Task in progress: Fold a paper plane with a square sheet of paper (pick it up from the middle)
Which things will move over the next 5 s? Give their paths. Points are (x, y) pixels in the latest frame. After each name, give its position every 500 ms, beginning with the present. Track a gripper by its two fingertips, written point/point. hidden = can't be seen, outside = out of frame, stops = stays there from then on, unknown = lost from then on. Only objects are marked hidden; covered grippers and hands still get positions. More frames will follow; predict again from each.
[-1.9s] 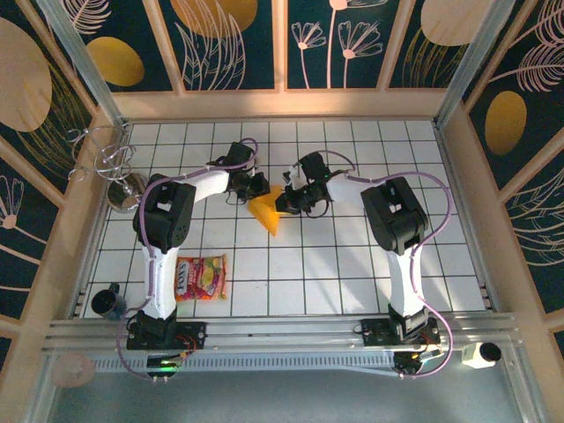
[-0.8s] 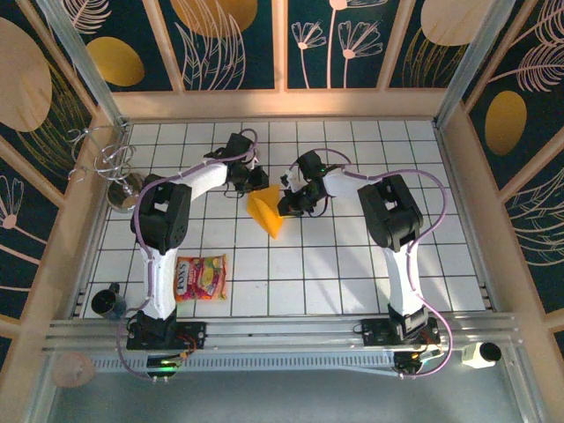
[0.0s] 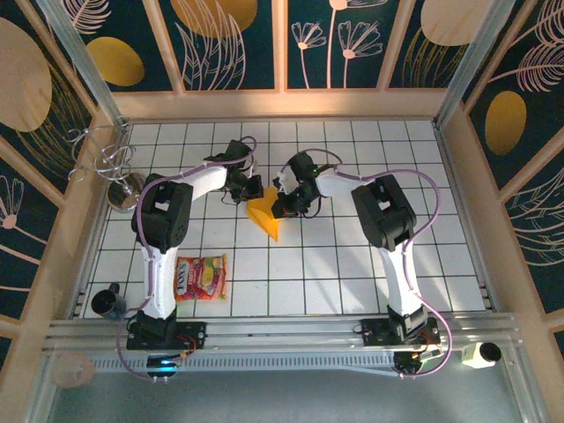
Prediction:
robot's left gripper: (259, 197)/(260, 197) (260, 197)/(261, 197) (260, 197)/(262, 197) (261, 197)/(262, 197) (256, 189)/(260, 188) (252, 211)/(261, 206) (253, 214)/(258, 211) (253, 214)/(257, 211) (254, 213)/(257, 210) (249, 193)/(255, 188) (258, 198)/(263, 195)

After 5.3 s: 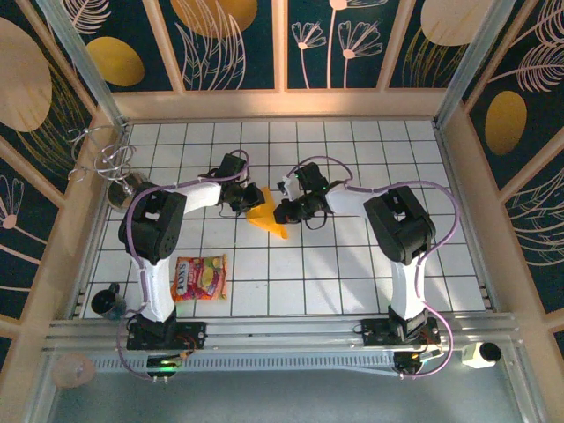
robot's left gripper: (258, 204)/(262, 203) (258, 205)/(260, 204) (258, 205)/(261, 204) (259, 205)/(261, 204) (258, 197)/(261, 195) (257, 212)/(260, 210) (261, 218)/(262, 217) (258, 219)/(259, 218) (256, 222)/(257, 221) stops

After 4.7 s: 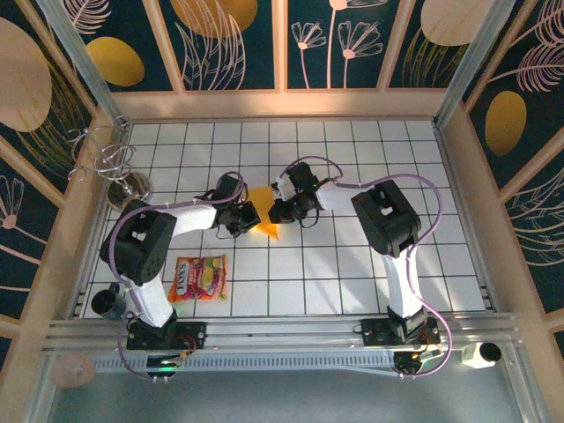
robot's left gripper: (256, 224)/(257, 223) (256, 224)/(257, 223) (256, 224)/(257, 223) (256, 224)/(257, 223) (256, 224)/(257, 223) (256, 224)/(257, 223) (256, 223)/(257, 222) (256, 223)/(257, 222) (257, 222)/(258, 221) (263, 206)/(266, 204) (261, 218)/(263, 216)
robot's right gripper: (269, 221)/(269, 221) (267, 216)/(273, 217) (270, 214)/(273, 214) (264, 228)/(265, 228) (266, 229)/(267, 229) (262, 232)/(263, 232) (265, 232)/(266, 232) stops

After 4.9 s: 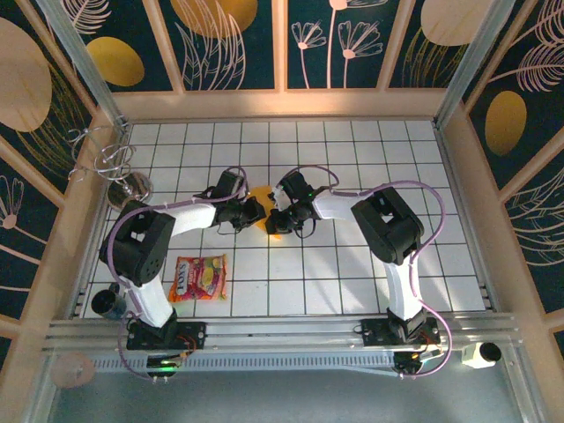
robot's left gripper: (262, 217)/(264, 216) (257, 221)/(259, 220) (245, 214)/(247, 213) (253, 203)/(255, 202) (258, 220)/(259, 219) (257, 220)/(258, 219) (257, 216)/(261, 214) (241, 213)/(247, 207) (243, 220)/(249, 215) (248, 216)/(252, 212) (253, 213)/(257, 210)
robot's right gripper: (267, 232)/(268, 232) (268, 233)/(268, 232) (268, 233)/(268, 233) (268, 233)/(268, 233) (269, 233)/(269, 233) (278, 239)/(278, 239) (284, 232)/(285, 232) (269, 216)/(272, 217) stops

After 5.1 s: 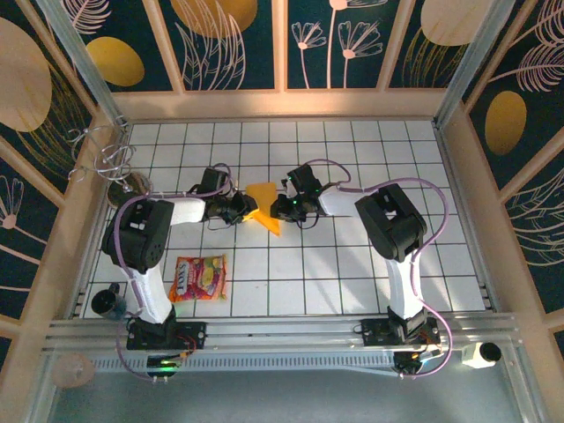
robot's left gripper: (254, 212)/(257, 209) (255, 209)/(255, 209) (252, 203)/(252, 203) (252, 203)/(252, 202) (252, 198)/(253, 197) (252, 197)/(252, 197) (252, 198)/(252, 197) (232, 188)/(240, 179) (230, 201)/(237, 192) (250, 209)/(255, 203) (255, 212)/(262, 205)
robot's right gripper: (271, 215)/(274, 216) (272, 210)/(278, 211) (259, 210)/(267, 207) (260, 218)/(267, 215) (263, 215)/(270, 212) (265, 213)/(272, 209) (269, 211)/(271, 209) (269, 217)/(270, 216) (273, 221)/(274, 221) stops

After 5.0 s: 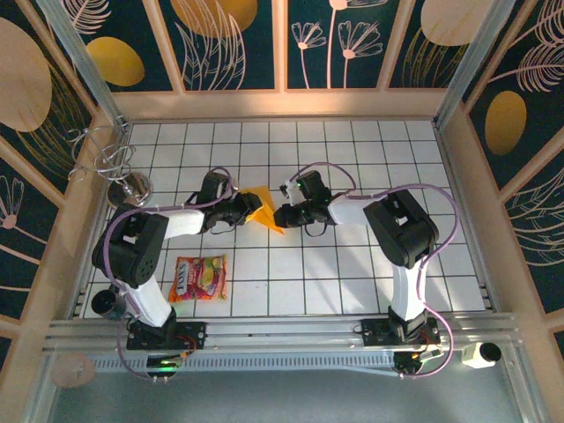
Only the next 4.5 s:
robot's left gripper: (255, 211)/(262, 205) (253, 218)/(260, 211) (253, 214)/(261, 208) (252, 215)/(264, 207) (251, 214)/(262, 207) (251, 214)/(261, 207) (250, 214)/(261, 207) (250, 214)/(261, 207) (250, 213)/(260, 206) (248, 196)/(258, 190)

